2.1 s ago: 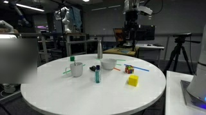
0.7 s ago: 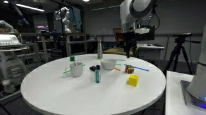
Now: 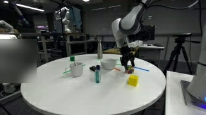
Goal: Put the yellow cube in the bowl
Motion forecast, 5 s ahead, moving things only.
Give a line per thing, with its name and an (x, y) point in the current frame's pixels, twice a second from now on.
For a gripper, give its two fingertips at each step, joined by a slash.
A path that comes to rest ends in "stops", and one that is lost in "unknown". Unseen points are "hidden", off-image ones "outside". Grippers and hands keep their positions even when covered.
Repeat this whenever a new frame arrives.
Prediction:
yellow cube: (133, 80) (133, 80) (133, 80) (133, 80) (133, 80) (133, 80) (134, 80) (134, 79) (130, 72) (125, 64) (120, 58)
gripper: (133, 67)/(128, 71) (129, 67)/(123, 70) (131, 68)/(124, 71) (131, 68)/(124, 72) (134, 72)/(128, 76) (136, 75)/(130, 80) (138, 78)/(133, 82) (137, 79)/(134, 82) (133, 72)/(129, 75) (128, 64)/(123, 66) (122, 58)/(118, 60)

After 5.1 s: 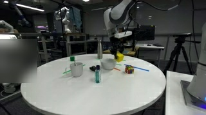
yellow cube: (119, 57) (114, 57) (112, 57) (110, 59) (110, 59) (110, 60) (110, 62) (109, 64) stops
gripper: (121, 58)/(117, 60) (117, 56)/(112, 58) (114, 57)/(110, 59) (113, 58)/(109, 60) (112, 60)/(108, 62) (113, 60)/(109, 63) (113, 61)/(109, 64) (114, 60)/(107, 64) (115, 59)/(108, 63) (114, 54)/(107, 58) (116, 45)/(109, 49)

